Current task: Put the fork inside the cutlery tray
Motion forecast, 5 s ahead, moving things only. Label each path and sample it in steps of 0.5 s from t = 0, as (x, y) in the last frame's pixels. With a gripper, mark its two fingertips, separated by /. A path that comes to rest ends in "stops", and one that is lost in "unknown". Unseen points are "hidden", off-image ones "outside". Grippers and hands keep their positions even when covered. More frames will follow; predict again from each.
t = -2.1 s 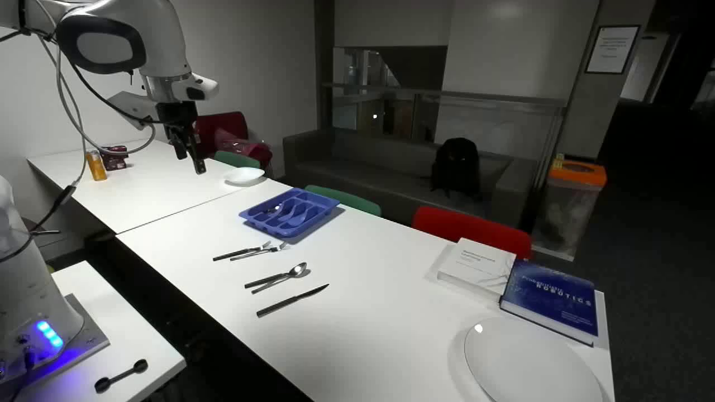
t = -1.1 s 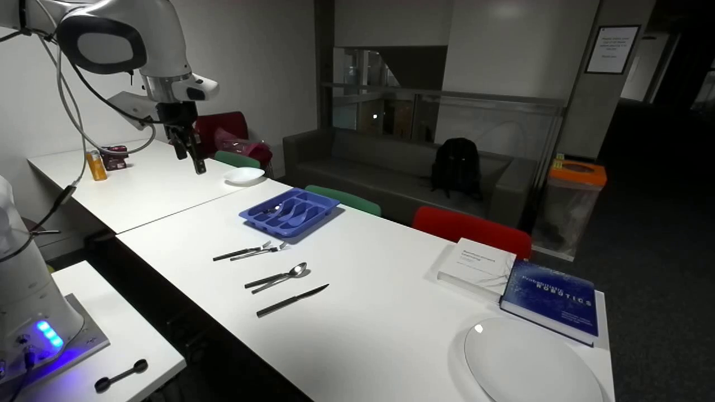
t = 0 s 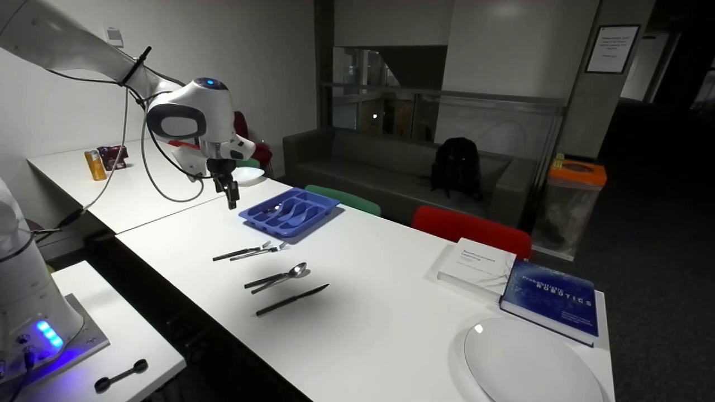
gripper: (233, 209)/(221, 193) (233, 210)/(221, 194) (240, 224)/(230, 210) (238, 242)/(229, 228) (242, 243)/(232, 230) (239, 247)/(230, 234) (246, 247)/(239, 234) (248, 253)/(242, 239) stops

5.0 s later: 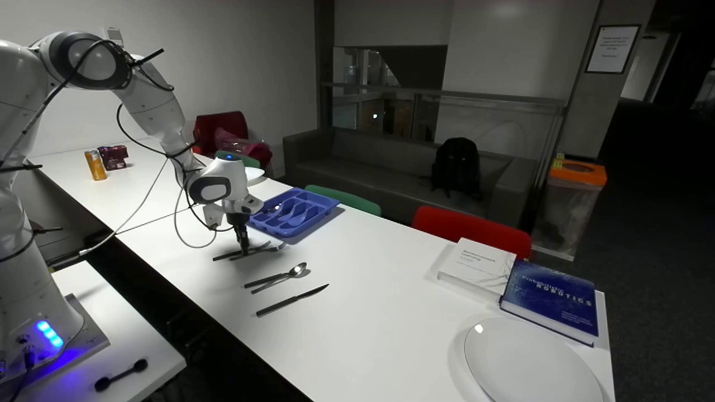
metal fork: (242, 251) (242, 249) (242, 247) (235, 239) (222, 229) (218, 220) (224, 212) (230, 205) (245, 196) (266, 194) (280, 197)
gripper: (246, 254)/(241, 241) (248, 250)/(245, 244) (248, 248)/(246, 245) (241, 250)/(239, 248) (224, 239)/(223, 238) (226, 217)/(224, 217) (230, 213)/(228, 212) (231, 212)/(228, 212) (251, 199)/(248, 198) (273, 196)/(269, 196) (288, 201)/(285, 200)

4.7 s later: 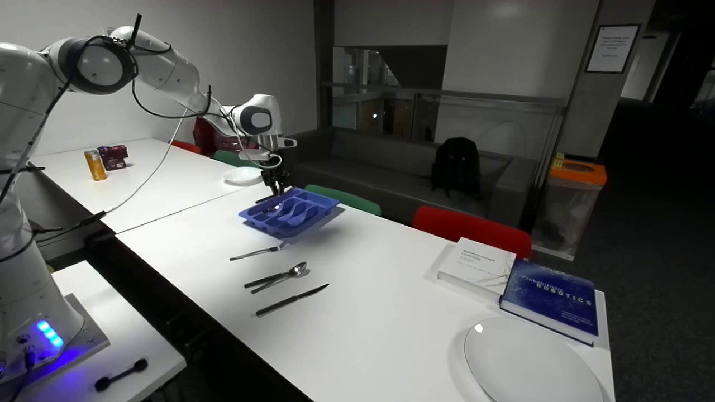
metal fork: (275, 195) (285, 199) (290, 200) (293, 201) (296, 201) (294, 201) (293, 204) (294, 207) (299, 208) stops
gripper: (282, 198)/(278, 198) (292, 203)/(288, 202) (299, 202)/(295, 202) (302, 203)/(299, 203) (302, 204)/(299, 203) (301, 202)/(297, 202) (300, 206)/(297, 206) (302, 208)/(298, 208) (306, 210)/(302, 209) (310, 212)/(306, 211) (309, 215)/(305, 215)

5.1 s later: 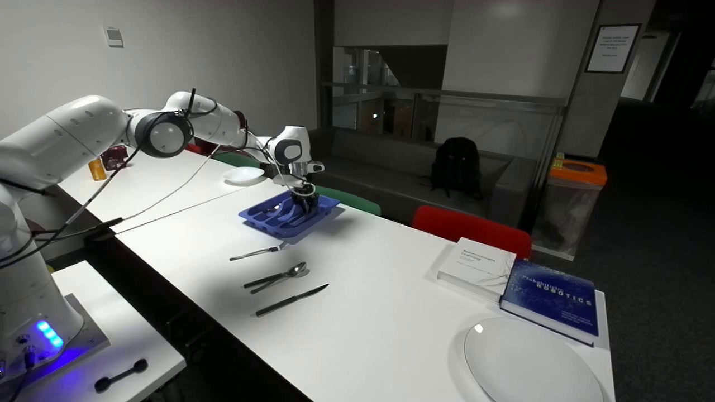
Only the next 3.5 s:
gripper: (309, 216)/(305, 215) (309, 217)/(305, 216) (310, 218)/(306, 217) (310, 218)/(306, 217) (312, 218)/(303, 216) (317, 214)/(300, 211) (317, 198)/(301, 196) (309, 192)/(293, 189)

